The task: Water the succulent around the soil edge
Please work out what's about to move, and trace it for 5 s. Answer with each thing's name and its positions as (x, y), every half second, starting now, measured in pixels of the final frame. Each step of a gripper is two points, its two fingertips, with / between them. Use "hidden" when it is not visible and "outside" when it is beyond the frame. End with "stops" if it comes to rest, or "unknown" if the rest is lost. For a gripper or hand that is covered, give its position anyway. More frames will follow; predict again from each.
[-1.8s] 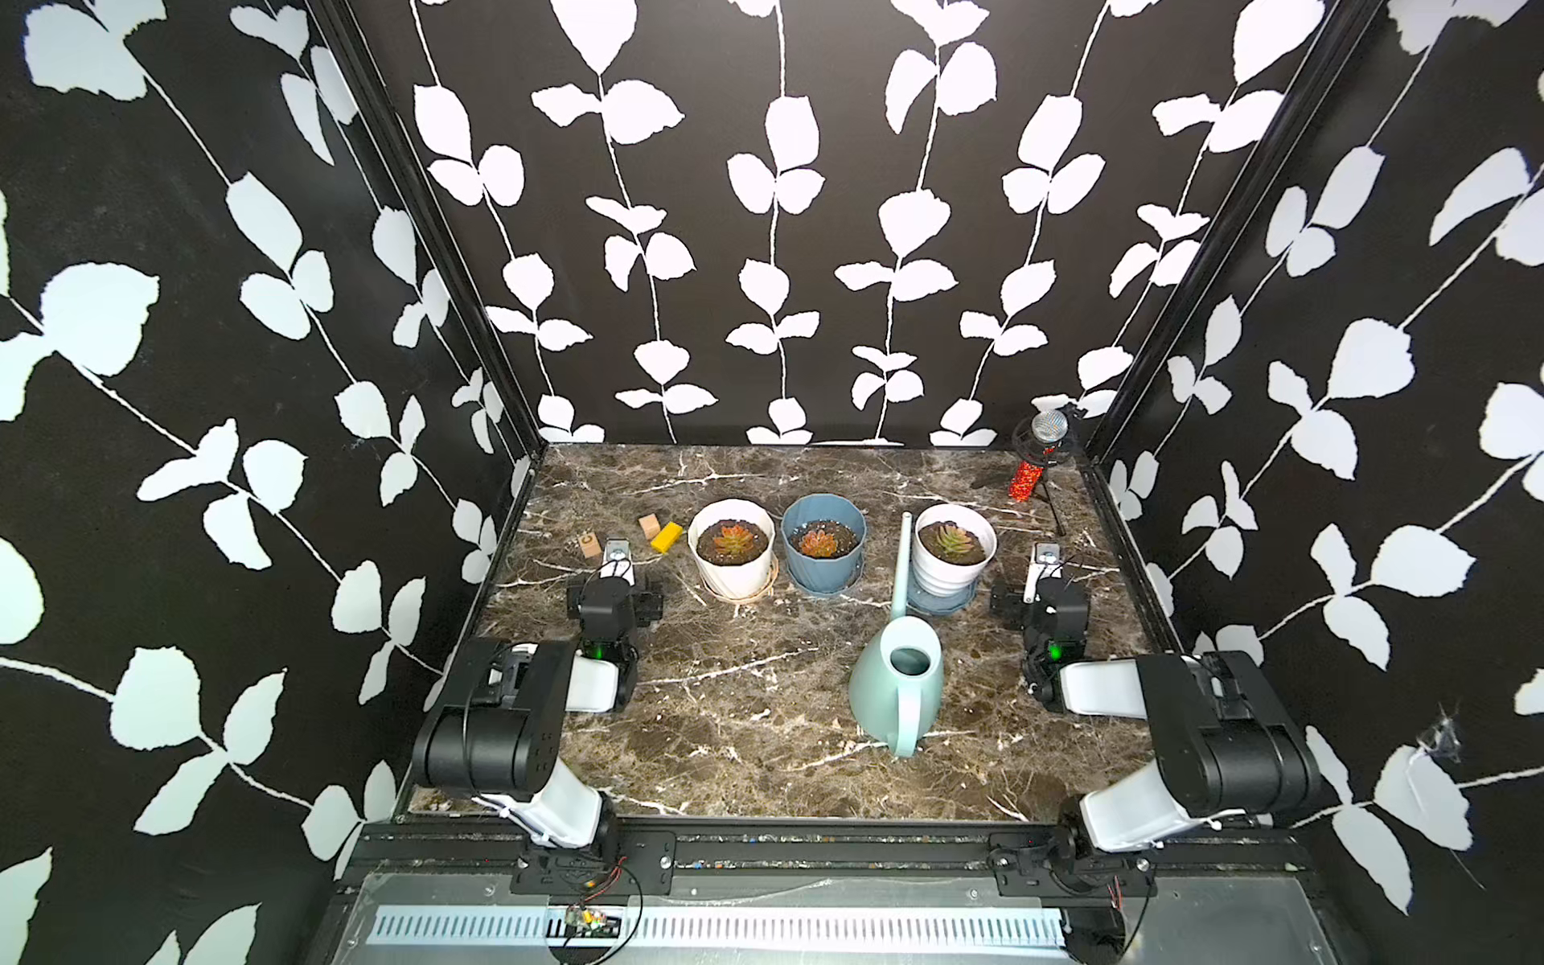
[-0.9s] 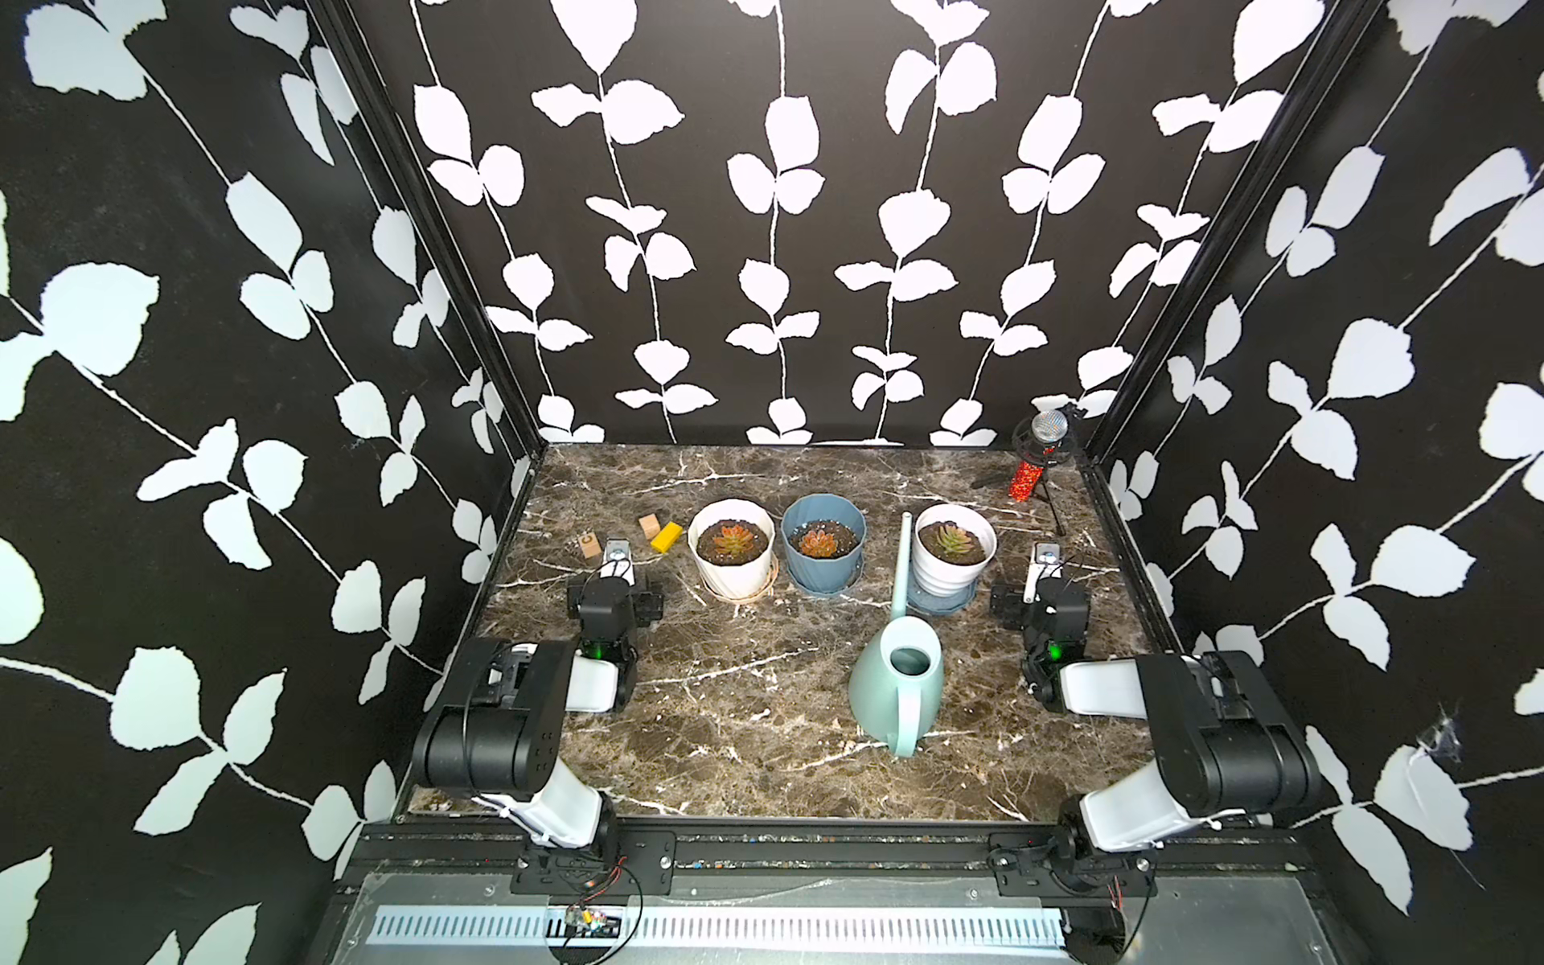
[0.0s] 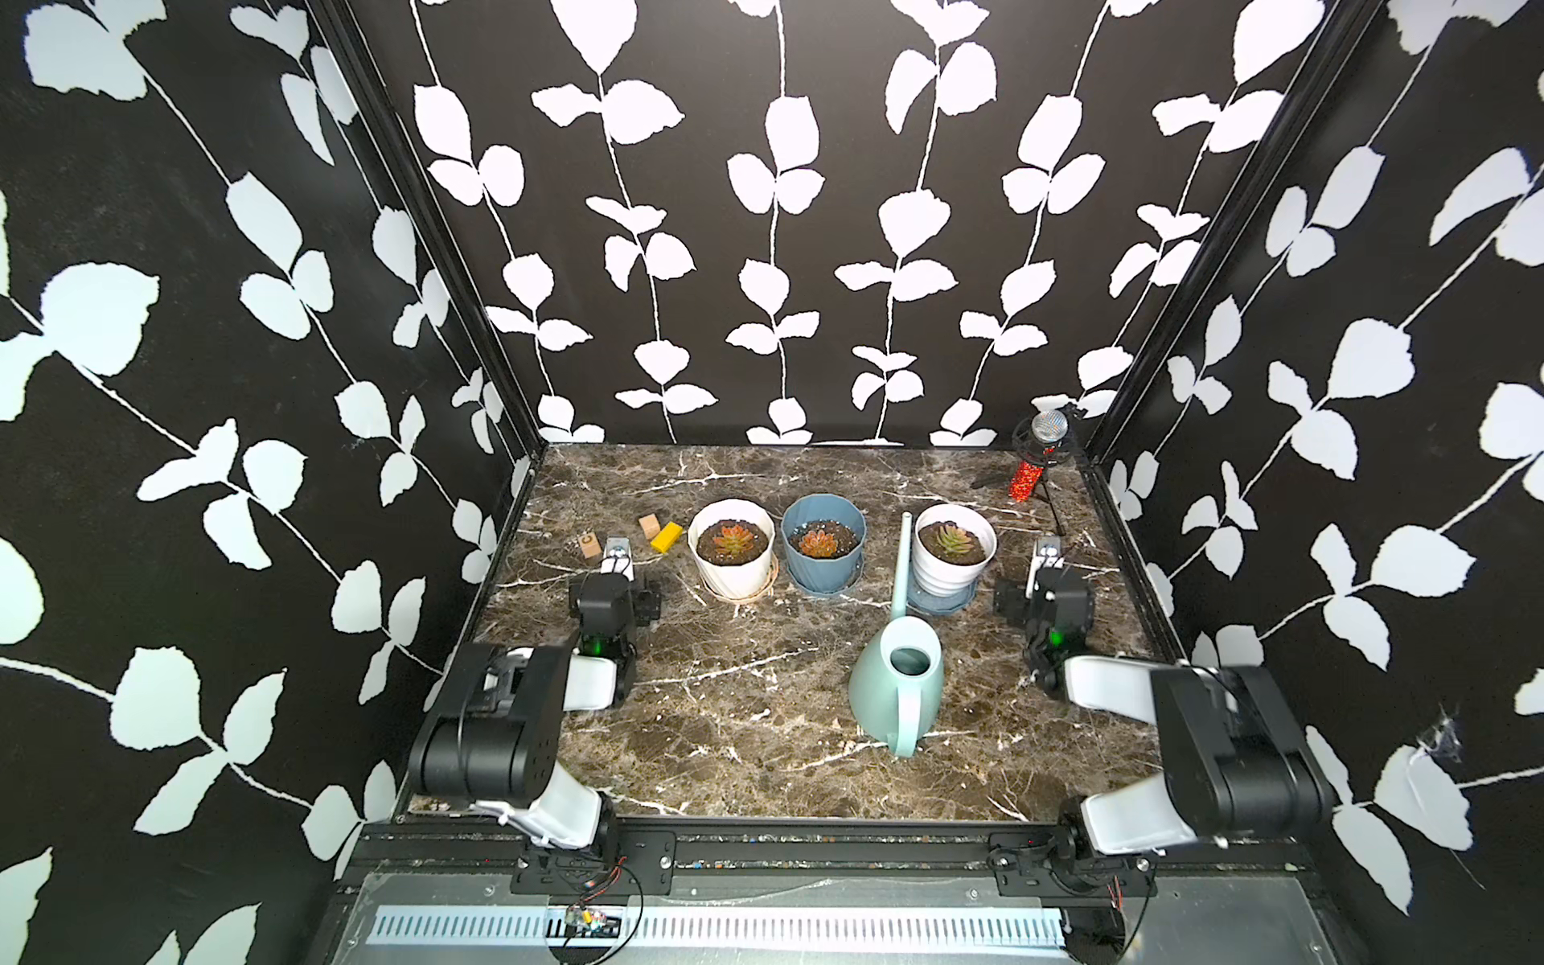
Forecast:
mint green watering can: (898, 673) (898, 673) (898, 673) (898, 673) (898, 673) (898, 673) (896, 689) (930, 620) (1027, 543) (1097, 544) (1131, 574)
robot's left gripper: (589, 573)/(644, 573) (611, 491)/(673, 488) (633, 605)/(697, 606) (619, 628)/(685, 626) (628, 635)/(693, 635) (629, 635)/(693, 635) (626, 633)/(691, 633) (637, 583)/(704, 588) (653, 509)/(720, 524) (656, 522)/(719, 539) (657, 527)/(719, 544)
robot's right gripper: (1006, 575)/(1067, 581) (999, 511)/(1072, 524) (897, 657)/(972, 647) (881, 690)/(954, 693) (882, 700)/(942, 707) (895, 700)/(926, 702) (902, 718)/(921, 718) (921, 677)/(944, 675) (1057, 560)/(1082, 555) (1080, 579)/(1097, 565) (1109, 599)/(1121, 583)

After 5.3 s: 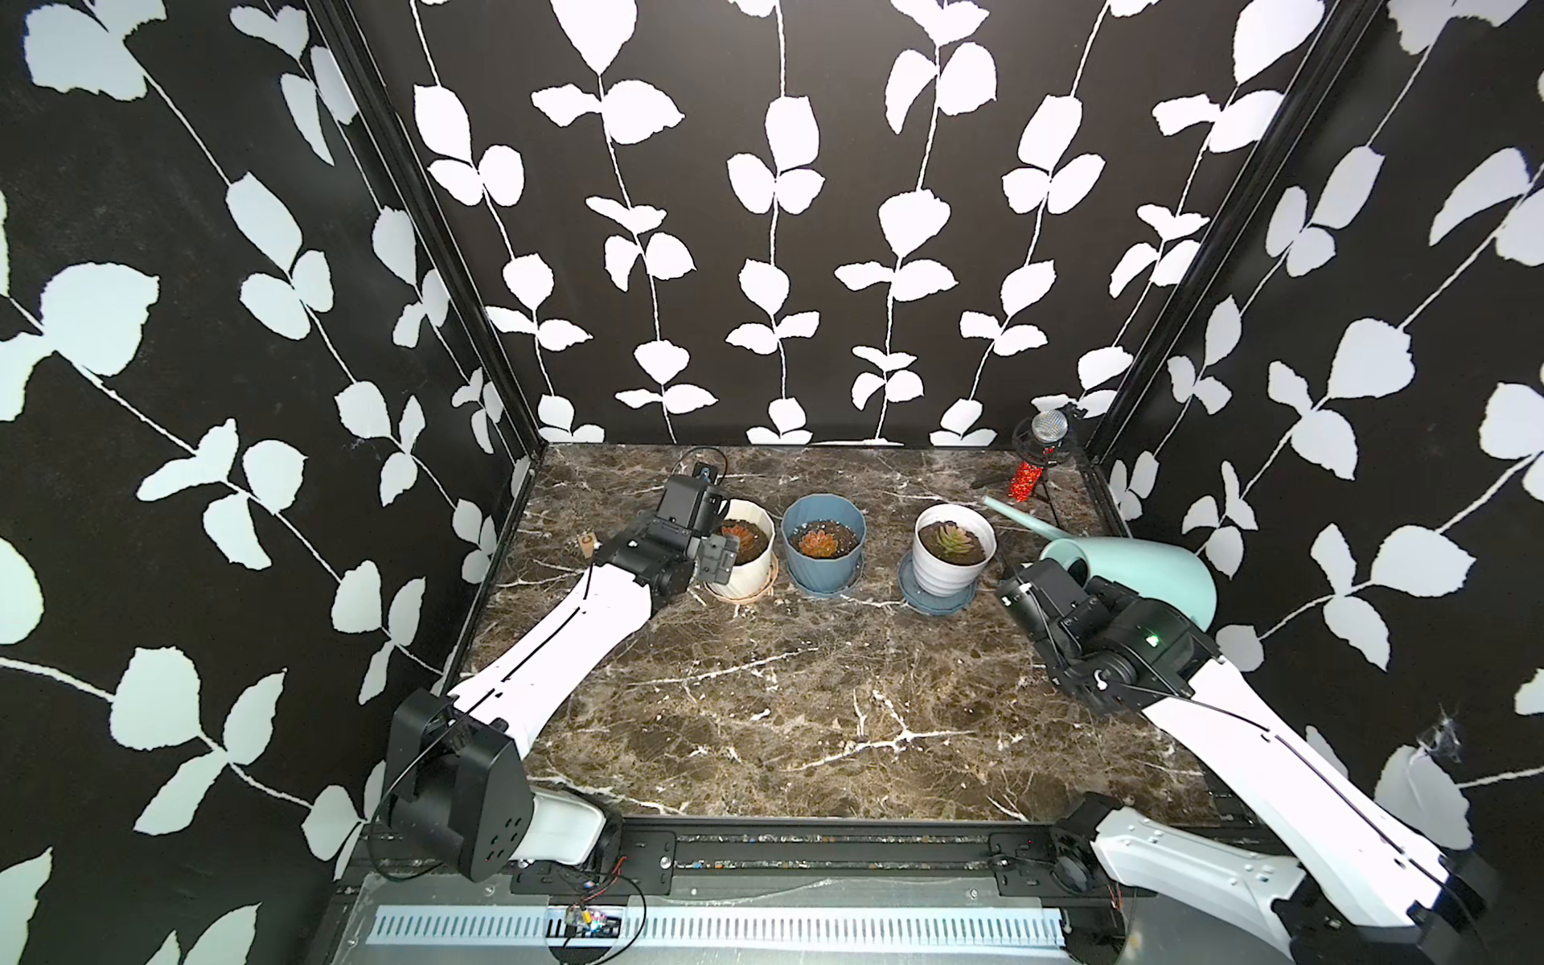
mint green watering can: (1134, 584) (1124, 593) (1110, 589) (1110, 579) (1118, 572) (1110, 562) (1101, 556) (1092, 554) (1077, 550) stops
robot's right gripper: (1111, 609)/(1121, 592) (1107, 620)/(1116, 603) (1101, 616)/(1107, 598) (1102, 606)/(1107, 588) (1112, 598)/(1117, 579) (1101, 586)/(1105, 568) (1092, 579)/(1096, 561) (1081, 578)/(1086, 560) (1070, 575)/(1073, 557) (1065, 579)/(1067, 561) (1071, 590)/(1075, 572)

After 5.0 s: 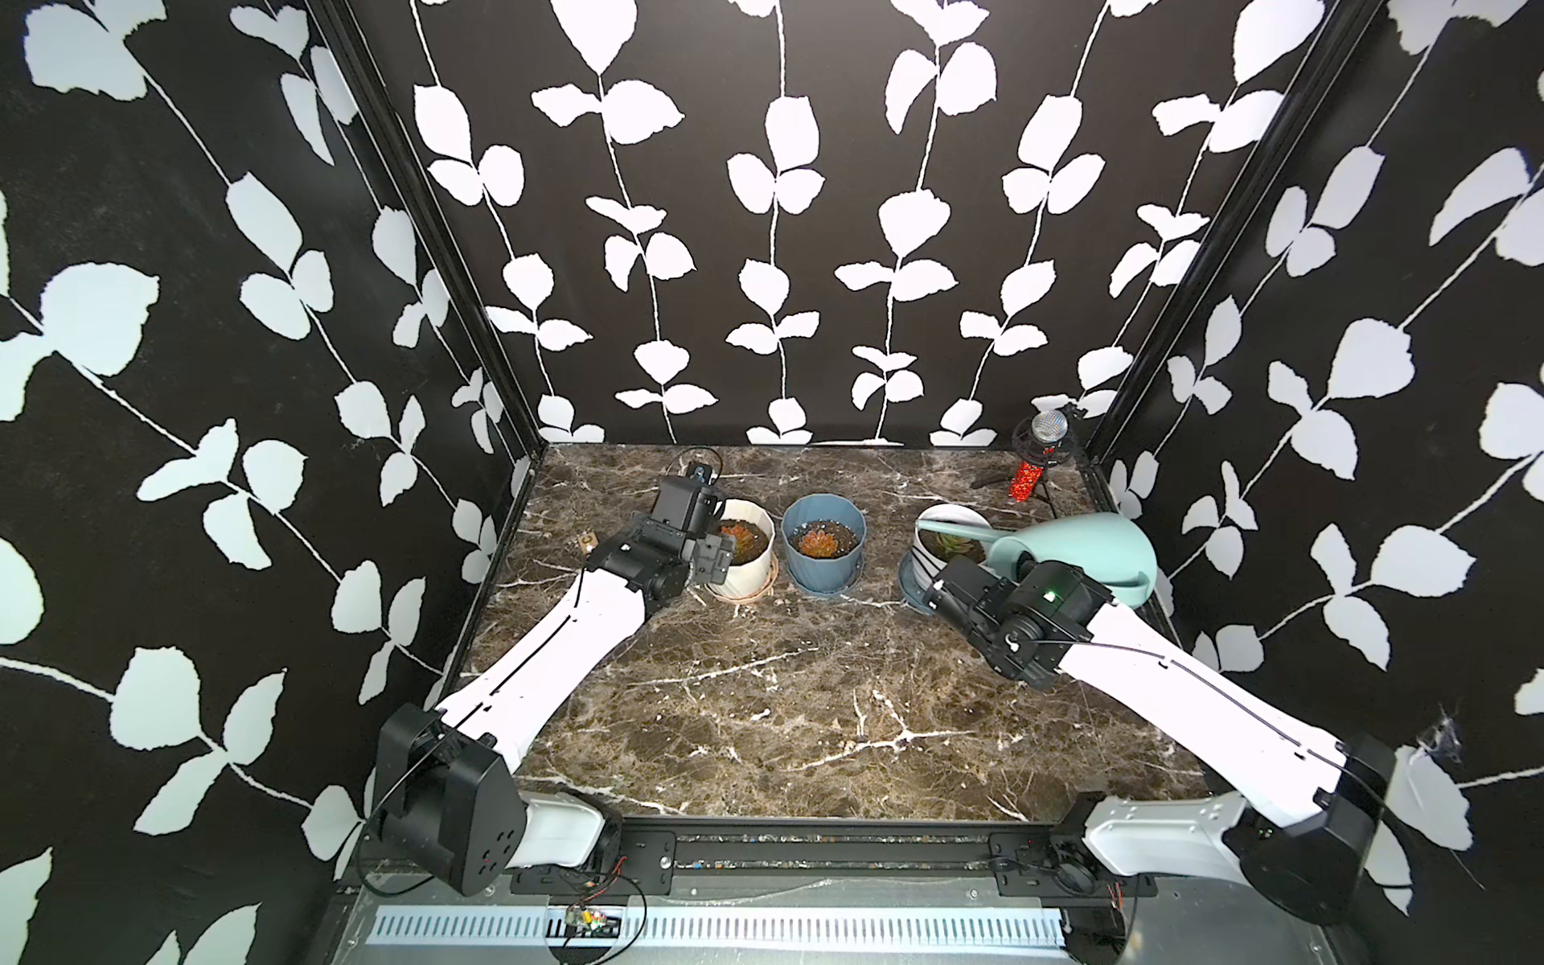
mint green watering can: (1074, 560) (1080, 568) (1086, 577) (1090, 582) (1096, 585) (1102, 587) (1107, 591) (1117, 598) (1131, 606) (1146, 608) (1160, 615)
robot's right gripper: (1071, 590)/(1075, 572) (1088, 599)/(1092, 580) (1088, 611)/(1093, 592) (1085, 616)/(1091, 598) (1093, 619)/(1099, 600) (1097, 621)/(1101, 602) (1105, 626)/(1108, 607) (1114, 634)/(1117, 615) (1134, 643)/(1138, 624) (1150, 643)/(1154, 624) (1169, 648)/(1173, 628)

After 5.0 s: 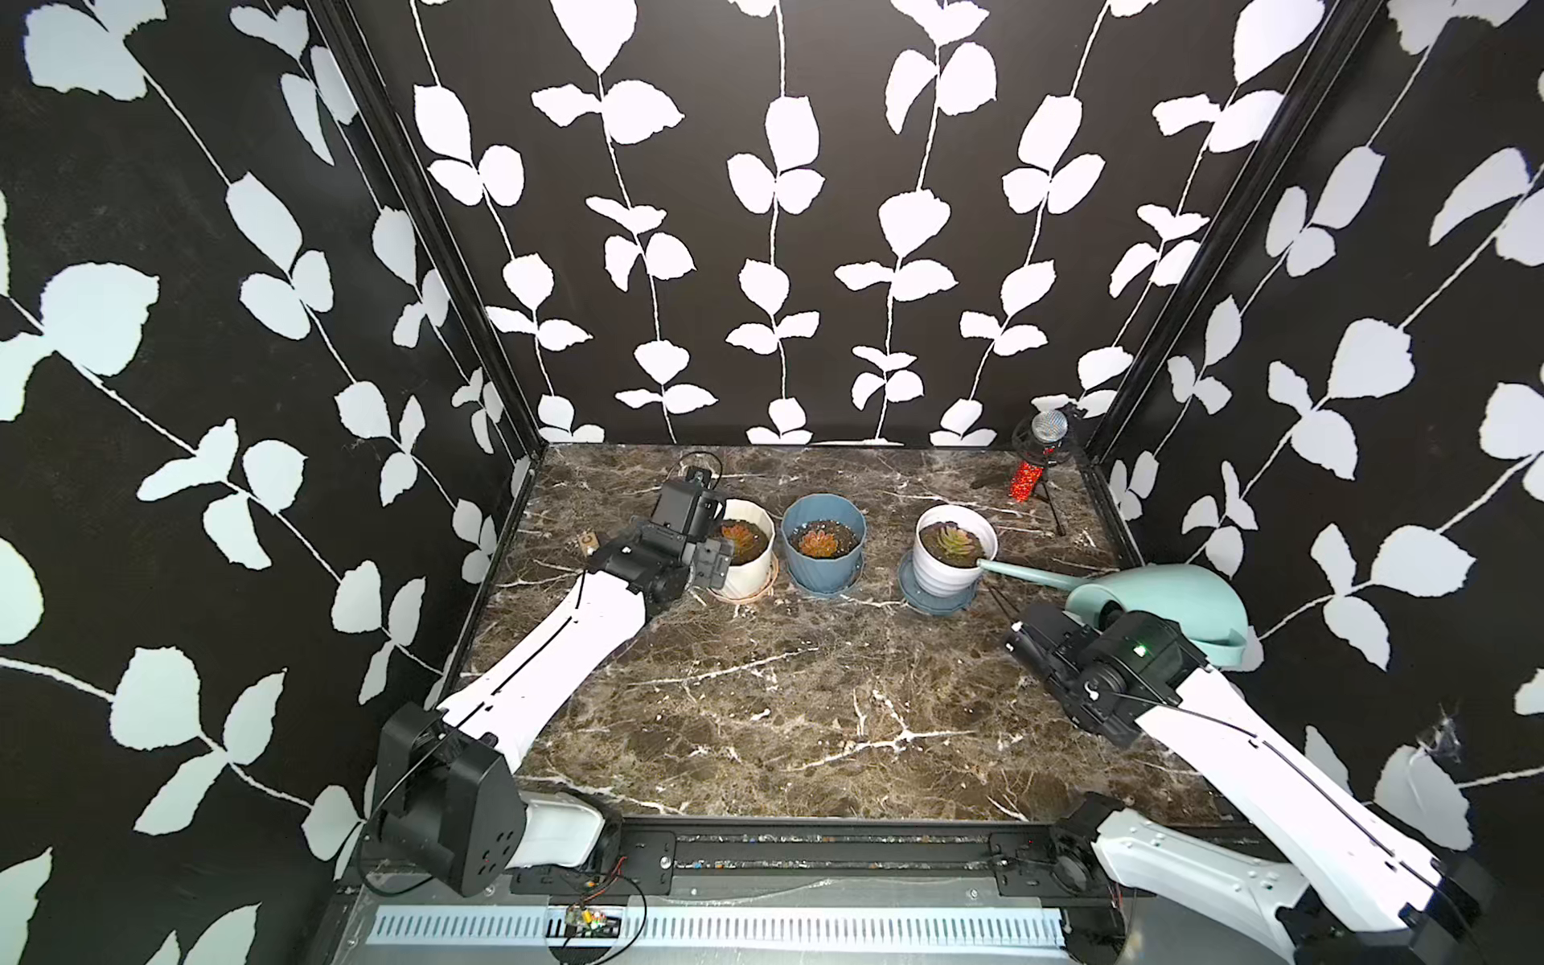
mint green watering can: (1160, 615) (1156, 608) (1158, 603) (1168, 606) (1168, 600) (1162, 593) (1152, 585) (1136, 574) (1121, 555) (1091, 523) (1007, 555)
robot's left gripper: (651, 534)/(713, 550) (651, 534)/(713, 550) (649, 534)/(711, 550) (649, 534)/(711, 550) (649, 534)/(711, 550) (649, 534)/(712, 550) (649, 533)/(712, 549) (650, 533)/(713, 549) (652, 533)/(714, 549) (631, 524)/(698, 539) (608, 530)/(677, 546)
robot's right gripper: (1169, 648)/(1173, 628) (1167, 638)/(1170, 619) (1169, 632)/(1173, 612) (1178, 630)/(1182, 611) (1175, 624)/(1180, 605) (1168, 616)/(1173, 597) (1159, 606)/(1164, 587) (1140, 592)/(1146, 575) (1129, 581)/(1136, 564) (1104, 553)/(1119, 537) (1029, 517)/(1029, 515)

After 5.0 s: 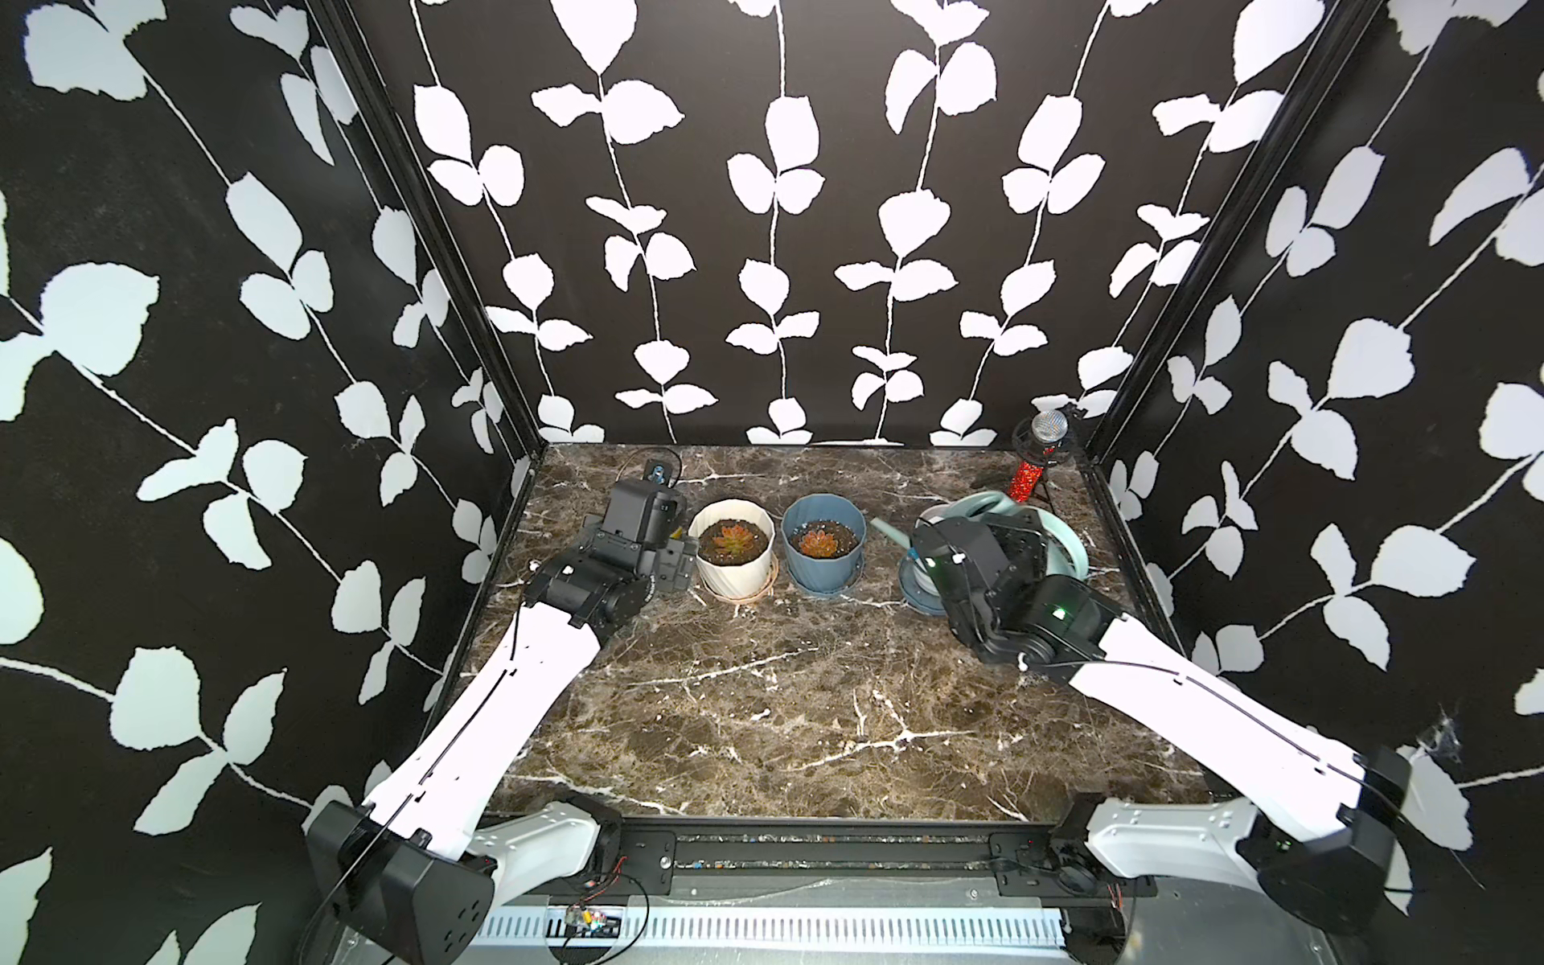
mint green watering can: (1001, 557) (992, 538) (974, 518) (917, 526) (892, 567) (866, 608) (868, 584) (856, 588) (849, 593) (845, 592) (834, 587)
robot's left gripper: (607, 530)/(676, 546) (603, 536)/(672, 550) (603, 536)/(672, 550) (605, 536)/(674, 549) (634, 536)/(700, 547) (695, 517)/(750, 523) (719, 519)/(764, 533) (737, 507)/(772, 521) (760, 497)/(766, 500) (770, 484)/(773, 487) (775, 451)/(776, 454)
robot's right gripper: (1027, 515)/(1027, 513) (1012, 497)/(1012, 495) (1012, 466)/(1012, 463) (982, 484)/(984, 481) (979, 548)/(981, 546) (951, 580)/(953, 579) (960, 562)/(962, 560) (940, 567)/(943, 565) (938, 575)/(940, 573) (995, 593)/(1027, 576) (899, 635)/(935, 605)

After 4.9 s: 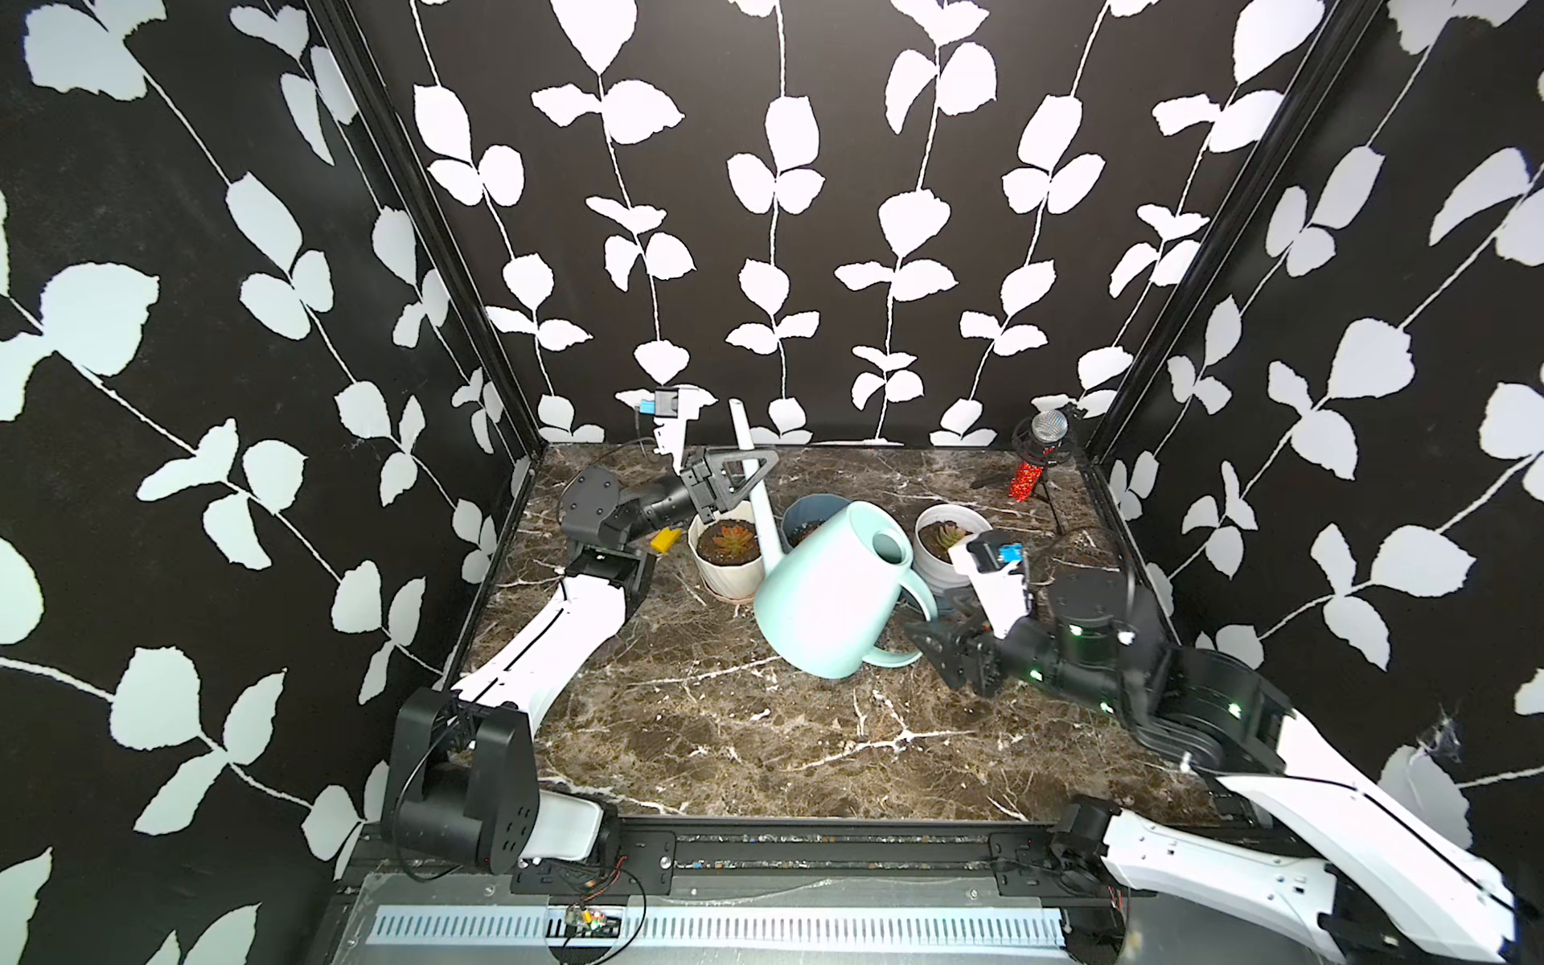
mint green watering can: (835, 586) (832, 589) (830, 591) (936, 563) (996, 519) (992, 469) (969, 480) (994, 485) (986, 490) (972, 490) (960, 490)
robot's left gripper: (775, 453)/(777, 456) (775, 452)/(775, 455) (775, 455)/(775, 458) (696, 456)/(726, 479) (650, 497)/(702, 513) (646, 506)/(699, 523) stops
robot's right gripper: (904, 629)/(941, 598) (885, 624)/(907, 606) (884, 621)/(893, 612) (978, 589)/(994, 577) (1014, 546)/(1025, 528) (994, 500)/(995, 482) (980, 510)/(976, 493) (1002, 512)/(999, 495) (994, 514)/(991, 496) (984, 508)/(981, 491) (968, 504)/(965, 488)

